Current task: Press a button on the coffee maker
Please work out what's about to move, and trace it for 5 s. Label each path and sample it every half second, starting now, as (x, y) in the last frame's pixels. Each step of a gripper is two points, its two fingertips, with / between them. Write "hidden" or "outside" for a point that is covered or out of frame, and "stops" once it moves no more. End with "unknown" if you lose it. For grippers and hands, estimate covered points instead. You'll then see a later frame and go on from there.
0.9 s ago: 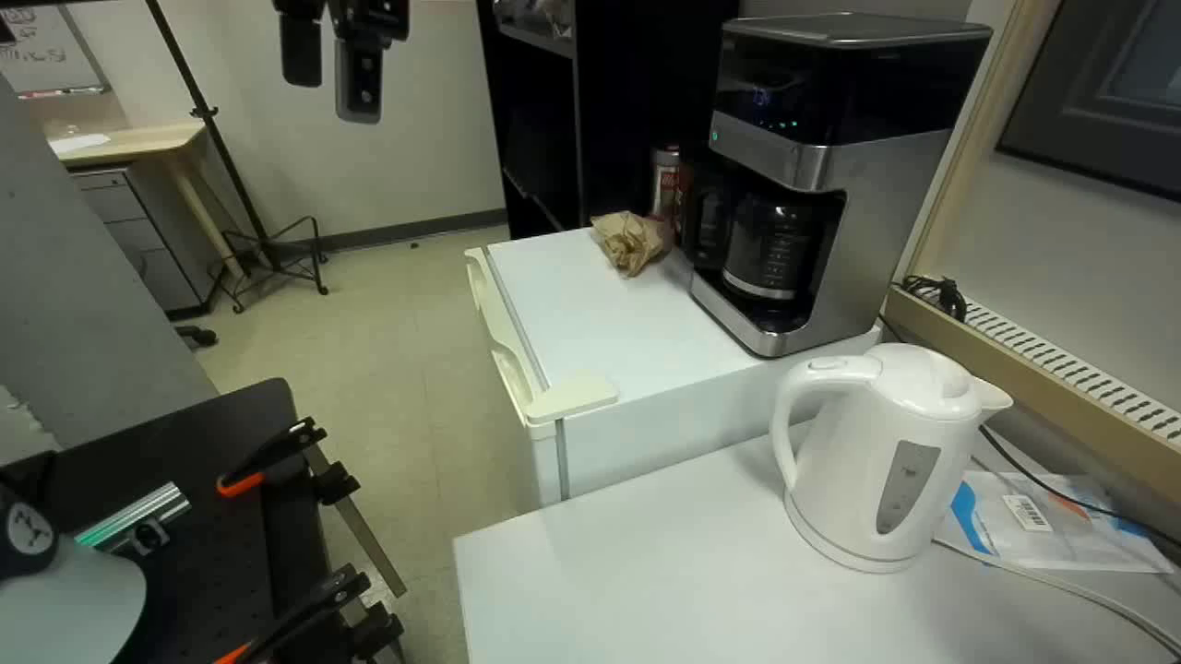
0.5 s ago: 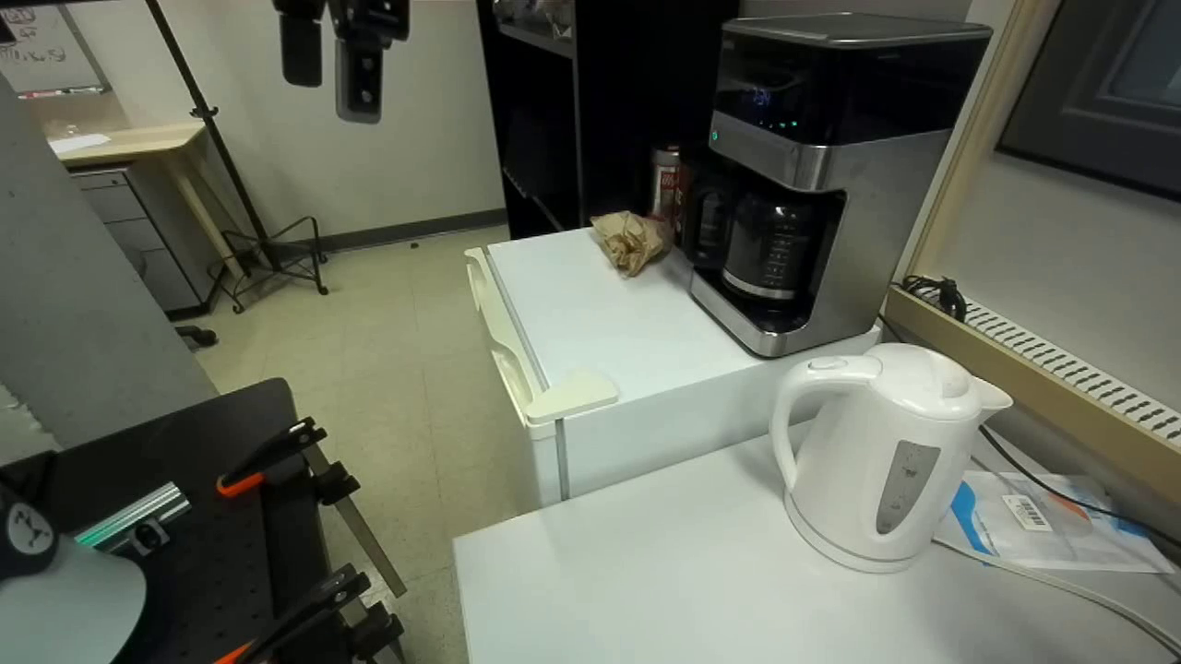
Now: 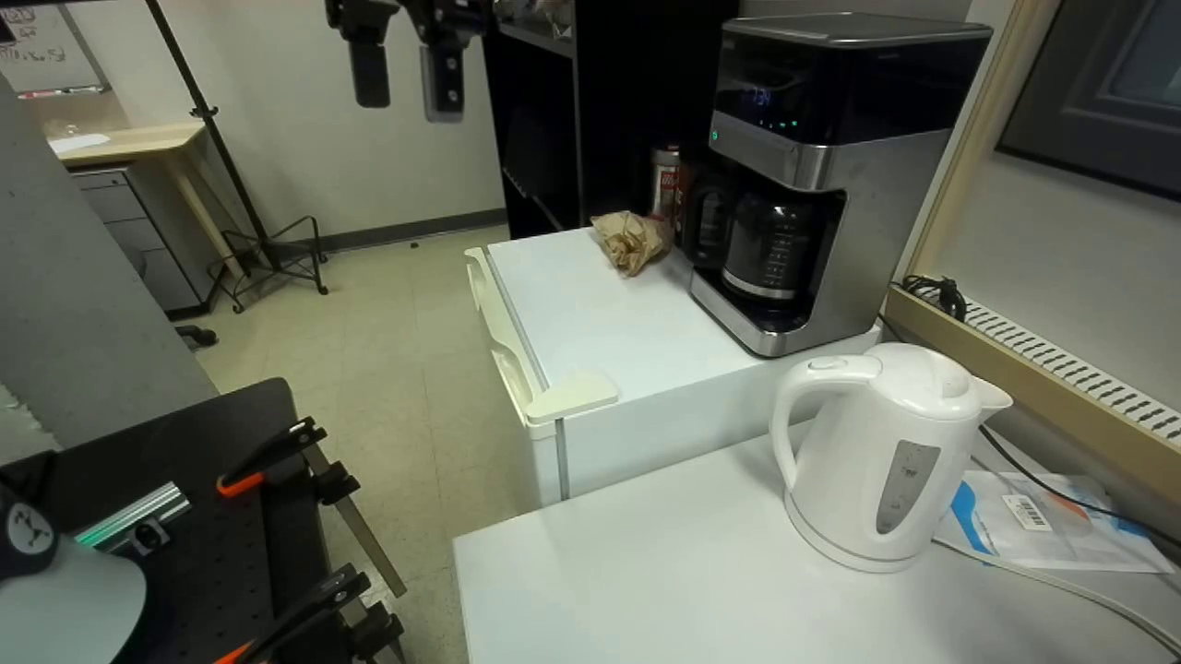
gripper: (441, 125)/(378, 113) (564, 132)/(485, 149) (654, 142)/(594, 179) (698, 138)/(686, 149) (732, 133)/(731, 134) (750, 139)/(749, 140) (755, 139)/(754, 140) (758, 142)/(757, 143) stops

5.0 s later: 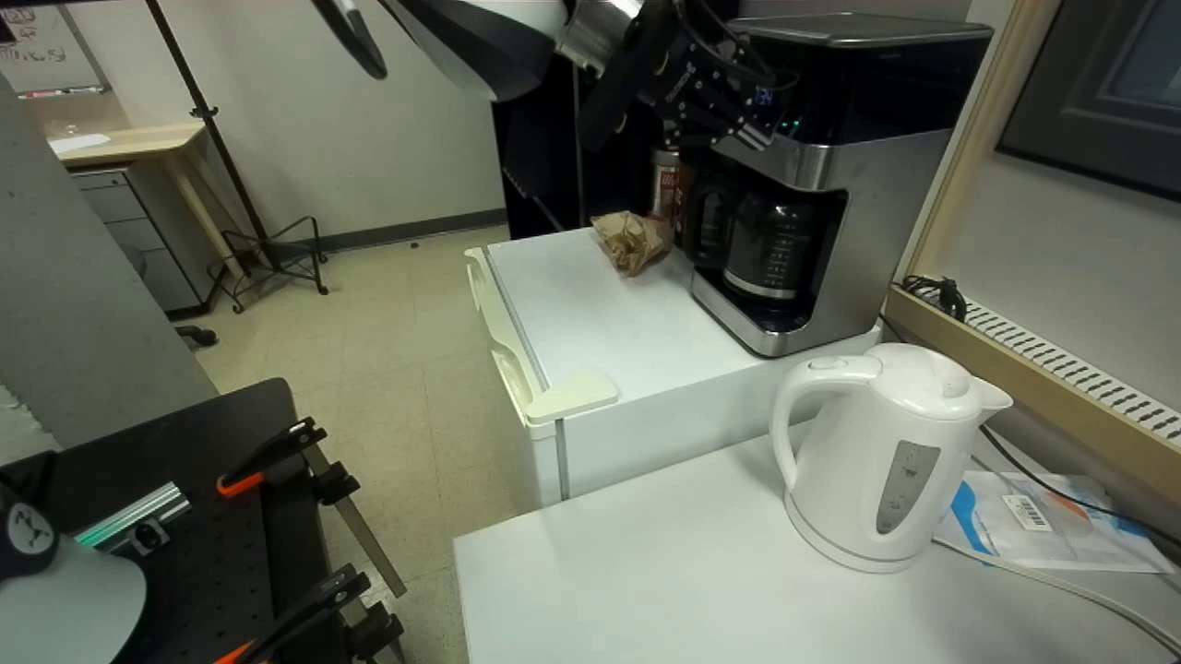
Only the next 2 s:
gripper: (767, 139)/(766, 140) (735, 149)/(734, 150) (702, 161)/(702, 162) (687, 153)/(686, 153) (640, 166)/(639, 167)

